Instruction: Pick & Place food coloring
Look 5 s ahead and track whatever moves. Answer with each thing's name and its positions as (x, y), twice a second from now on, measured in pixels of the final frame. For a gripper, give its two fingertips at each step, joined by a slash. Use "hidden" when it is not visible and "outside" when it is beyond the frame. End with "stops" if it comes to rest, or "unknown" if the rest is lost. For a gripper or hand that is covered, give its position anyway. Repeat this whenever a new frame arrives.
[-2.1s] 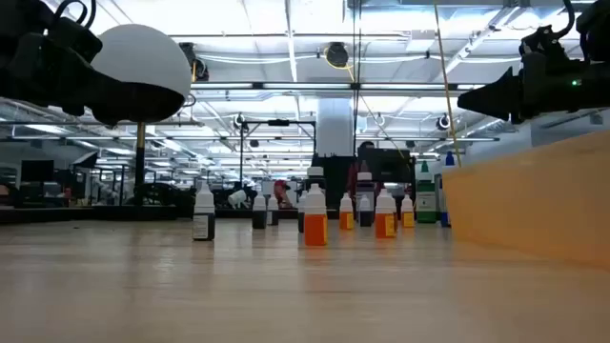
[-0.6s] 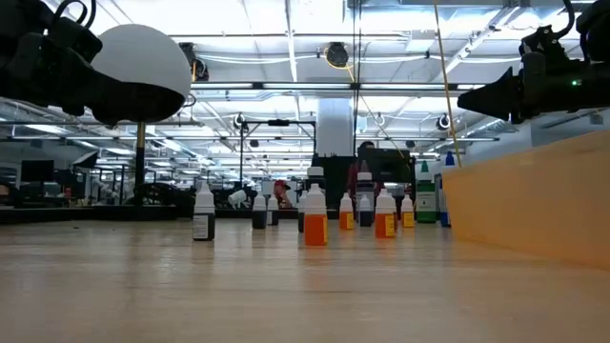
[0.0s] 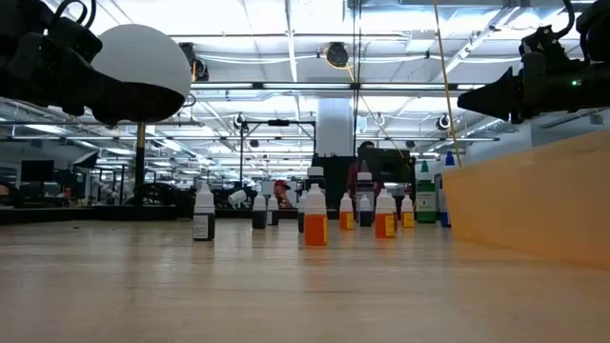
robot's right gripper: (458, 99)/(459, 102) (458, 99)/(459, 102) (458, 99)/(459, 102) (458, 99)/(459, 102) (458, 99)/(459, 102) (459, 72)/(460, 80) (458, 75)/(459, 81) (443, 117)/(450, 118) (446, 152)/(451, 150) (451, 179)/(456, 174) (448, 177)/(454, 172)

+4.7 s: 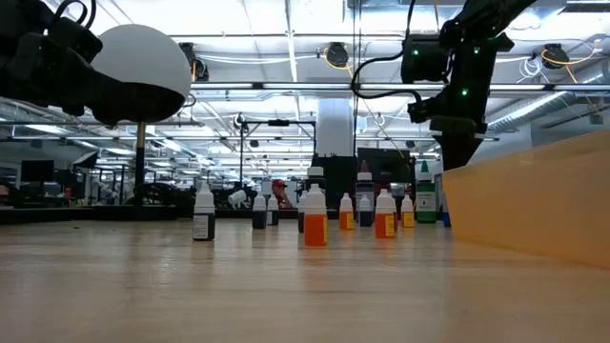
large blue food coloring bottle: (451, 192) (455, 181) (460, 169) (522, 90) (574, 107) (586, 132) (590, 152) (594, 171) hidden (590, 187) (590, 187)
robot's right gripper: (448, 177)/(454, 172) (450, 177)/(454, 173) (457, 161)/(457, 159) (512, 61)/(509, 68) (578, 85)/(567, 92) (586, 159)/(576, 158) (605, 168)/(597, 165) (603, 173)/(589, 168) (580, 162)/(572, 160) (545, 146)/(541, 149) (407, 114)/(404, 116)

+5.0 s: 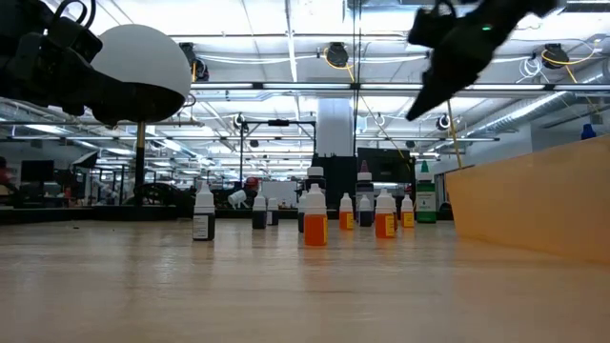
robot's right gripper: (407, 114)/(404, 116) (397, 175)/(395, 173) (404, 198)/(403, 194) (410, 208)/(408, 203) (408, 209)/(407, 204) (406, 208)/(406, 205) (406, 206)/(406, 206) (406, 207)/(406, 206) (403, 208)/(402, 207) stops

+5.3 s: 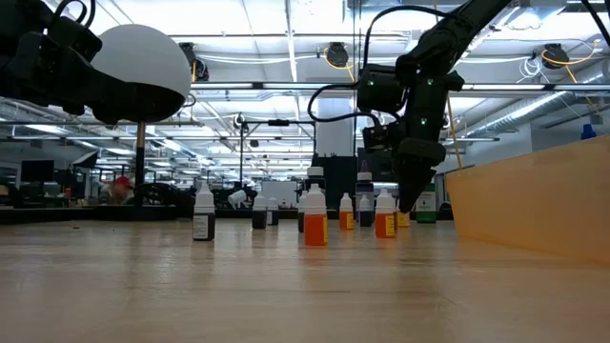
small yellow food coloring bottle: (403, 212) (417, 136) (538, 105) hidden hidden hidden hidden hidden hidden hidden hidden
robot's right gripper: (402, 210)/(402, 210) (419, 134)/(418, 135) (543, 103)/(539, 106) outside outside outside outside (483, 98)/(465, 103) (420, 112)/(423, 112) (412, 160)/(417, 158) (414, 171)/(418, 169)

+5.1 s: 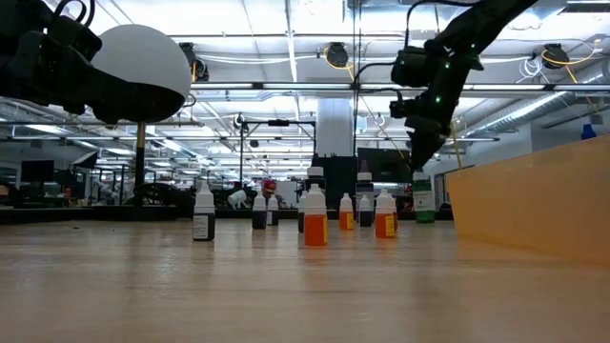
large green food coloring bottle: (422, 194) (426, 194) (426, 194) (426, 194) (426, 194) (426, 194) (424, 192) (421, 188) (417, 183) (439, 128) (460, 73)
robot's right gripper: (411, 166)/(416, 164) (424, 161)/(429, 158) (422, 161)/(427, 160) (420, 175)/(425, 173) (422, 177)/(428, 175) (422, 184)/(427, 181) (419, 183)/(425, 180) (421, 182)/(424, 181) (414, 168)/(416, 166) (427, 82)/(427, 86) (473, 45)/(466, 52)

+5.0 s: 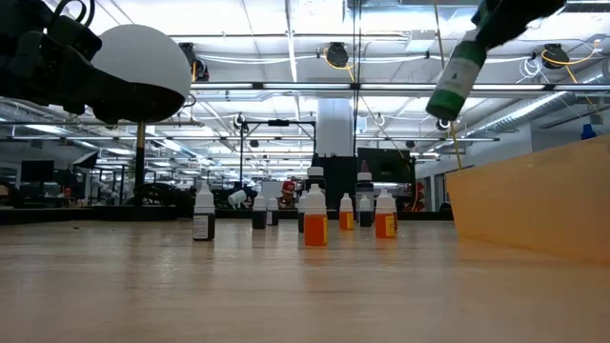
large green food coloring bottle: (460, 73) (539, 82) (589, 123) (581, 150) (560, 176) (561, 187) stops
robot's right gripper: (473, 45)/(466, 52) (549, 57)/(531, 63) (600, 103)/(585, 102) (597, 129)/(584, 125) (566, 145)/(557, 143) (569, 160)/(560, 159) (570, 163)/(551, 161) (563, 155)/(549, 154) (509, 103)/(500, 114) (384, 82)/(383, 85) (361, 158)/(362, 162)

